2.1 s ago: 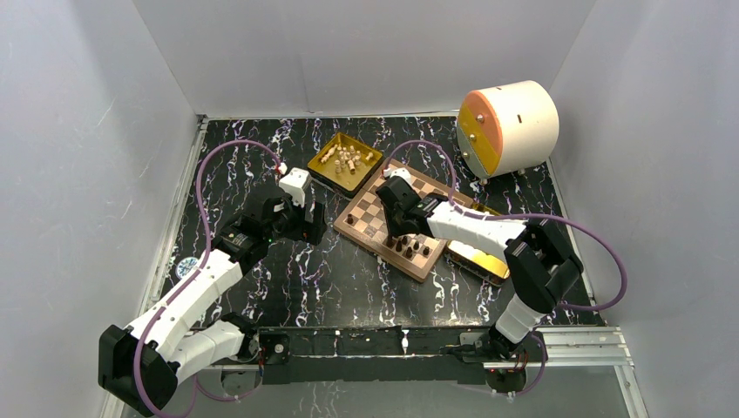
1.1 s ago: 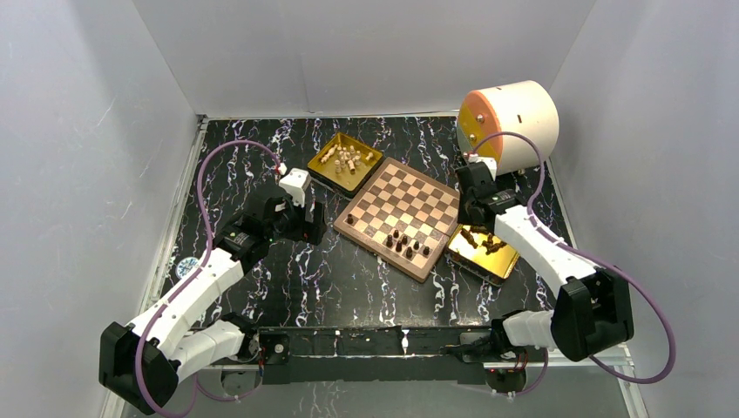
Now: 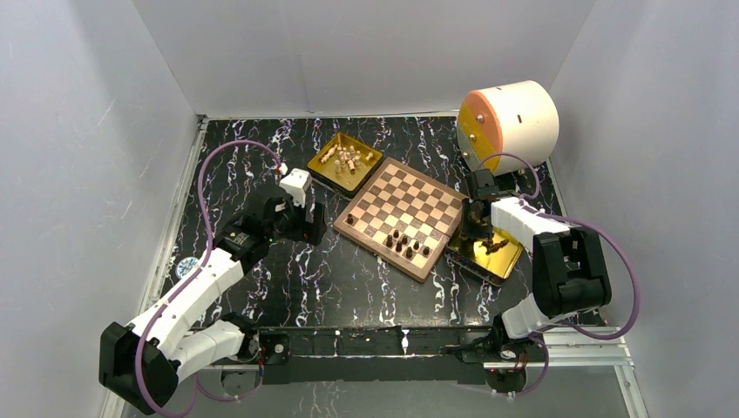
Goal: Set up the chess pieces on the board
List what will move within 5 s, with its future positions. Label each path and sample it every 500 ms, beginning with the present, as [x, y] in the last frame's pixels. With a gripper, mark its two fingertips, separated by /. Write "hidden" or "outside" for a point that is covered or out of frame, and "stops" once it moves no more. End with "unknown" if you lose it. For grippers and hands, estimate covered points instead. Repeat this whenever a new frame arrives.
dark chess piece: [469, 239] [470, 237] [458, 226] [437, 208] [398, 209] [381, 214] [380, 216] [380, 218] [380, 220] [385, 222] [386, 223]
robot's left gripper: [297, 217]/[326, 227] [297, 217]/[326, 227] [299, 217]/[328, 225] [332, 205]/[350, 205] [355, 201]/[369, 199] [369, 207]/[380, 205] [374, 210]/[380, 209] [375, 214]/[380, 213] stops
robot's right gripper: [465, 238]/[474, 239] [467, 238]/[473, 239] [471, 224]/[477, 225] [448, 202]/[453, 202] [394, 217]/[398, 214] [379, 223]/[383, 220] [378, 221]/[381, 218] [376, 222]/[379, 219] [378, 225]/[381, 222] [385, 226]/[389, 223] [385, 229]/[388, 225]

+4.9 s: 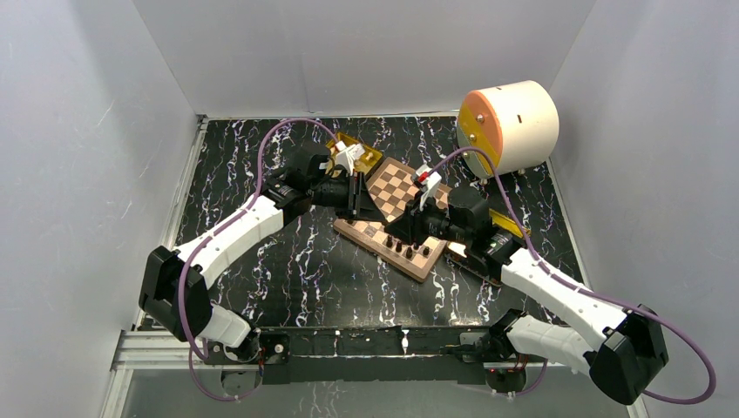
dark chess piece: [386, 223] [385, 226] [383, 229] [383, 228] [378, 222] [368, 204] hidden hidden hidden hidden hidden
robot's left gripper: [380, 217]/[384, 216] [379, 220]/[382, 219] [377, 222]/[381, 222] [377, 222]/[380, 222] [371, 208]/[375, 208] [358, 196]/[362, 197] [353, 202]/[358, 204] [355, 217]/[360, 219] stops
robot's right gripper: [385, 228]/[388, 225] [383, 232]/[386, 229] [383, 234]/[386, 231] [383, 235]/[386, 231] [387, 244]/[390, 241] [397, 243]/[401, 241] [415, 233]/[420, 232] [421, 228]/[426, 228] stops

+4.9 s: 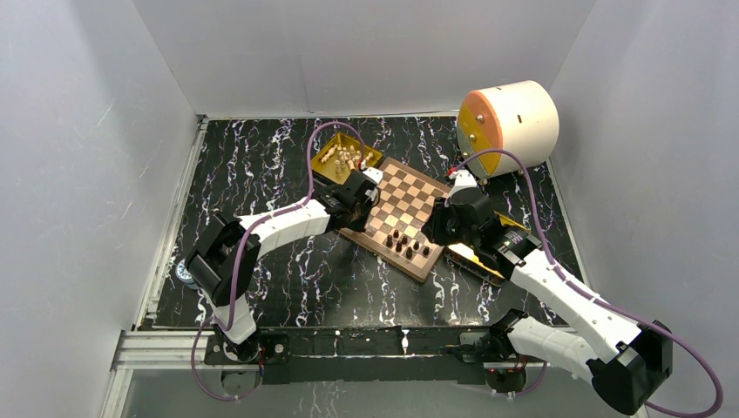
dark chess pawn: hidden hidden hidden [389, 215] [387, 196] [388, 192] [392, 202] [389, 217] [381, 221] [375, 222] hidden
robot's left gripper: [357, 220]/[362, 223] [356, 218]/[368, 223] [373, 203]/[381, 210] [373, 207]/[385, 225] [379, 196]/[393, 208] [387, 191]/[396, 197] [391, 202]/[393, 204] [387, 221]/[388, 223] [377, 227]/[378, 229] [369, 214]/[371, 216] [364, 206]/[366, 208]
robot's right gripper: [423, 228]/[429, 227] [422, 230]/[427, 230] [406, 232]/[411, 232] [388, 215]/[391, 217] [386, 185]/[388, 189] [385, 181]/[386, 185] [391, 192]/[392, 195] [393, 211]/[394, 214] [391, 232]/[398, 229] [396, 226]/[409, 219] [412, 232]/[437, 222]

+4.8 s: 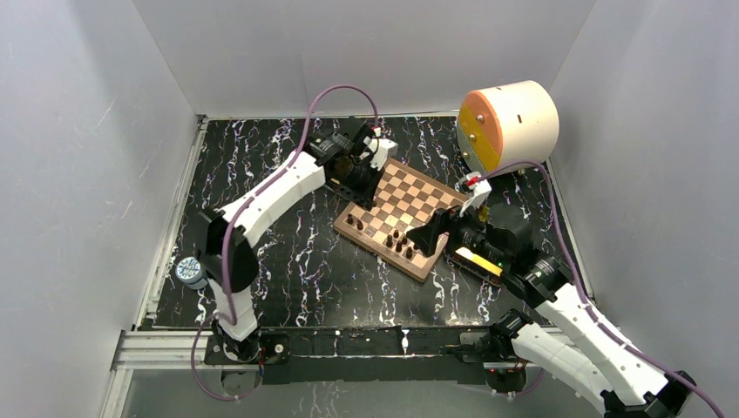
robot's left gripper: [368, 207]/[370, 208] [356, 212]/[358, 213] [353, 210]/[355, 211] [354, 210]/[356, 212] [354, 212]/[356, 213] [353, 212]/[356, 214] [353, 211]/[357, 214] [354, 211]/[357, 212] [353, 210]/[356, 212] [352, 211]/[354, 213] [352, 201]/[357, 203]

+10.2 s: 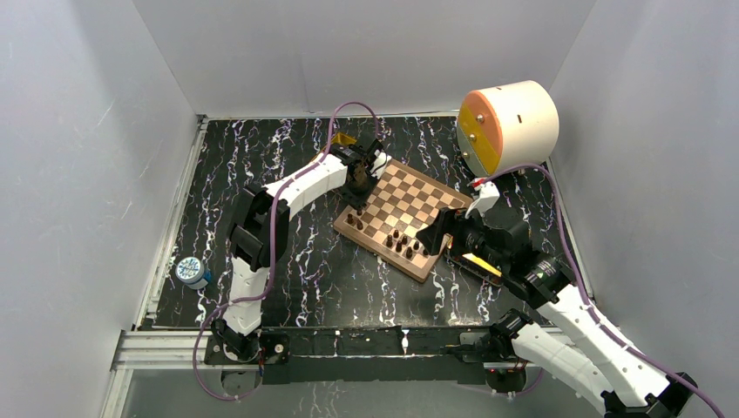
robot's left gripper: [357, 209]/[360, 211] [356, 209]/[359, 210] [354, 207]/[359, 210] [354, 196]/[369, 204] [326, 158]/[357, 168] [310, 199]/[340, 209] [304, 215]/[332, 225] stops
robot's right gripper: [418, 232]/[446, 228] [418, 232]/[447, 228] [418, 232]/[447, 228] [423, 230]/[452, 229] [441, 221]/[475, 226] [461, 212]/[481, 215] [481, 214]/[490, 217] [477, 210]/[485, 212] stops

